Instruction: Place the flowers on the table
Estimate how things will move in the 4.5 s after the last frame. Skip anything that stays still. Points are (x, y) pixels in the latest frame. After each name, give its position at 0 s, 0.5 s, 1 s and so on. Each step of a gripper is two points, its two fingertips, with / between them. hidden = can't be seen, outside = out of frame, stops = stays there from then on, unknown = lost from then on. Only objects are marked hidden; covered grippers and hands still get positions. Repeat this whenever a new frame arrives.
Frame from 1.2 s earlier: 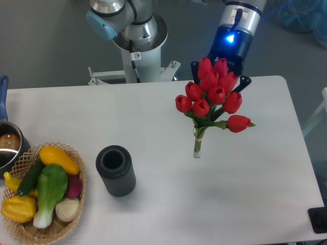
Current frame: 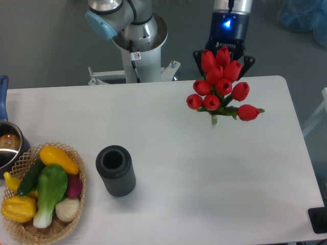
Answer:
red tulip bouquet: (222, 89) (218, 99) (209, 128) (201, 149) (195, 155) (193, 155) (191, 156) stops
gripper: (223, 97)/(211, 95) (227, 88)/(217, 87) (219, 119)/(211, 117) (209, 142)/(201, 139) (205, 147)/(198, 143) (200, 148)/(193, 144) (200, 149)/(191, 144) (217, 151)/(192, 140) (237, 149)/(204, 143) (254, 126)/(219, 121)

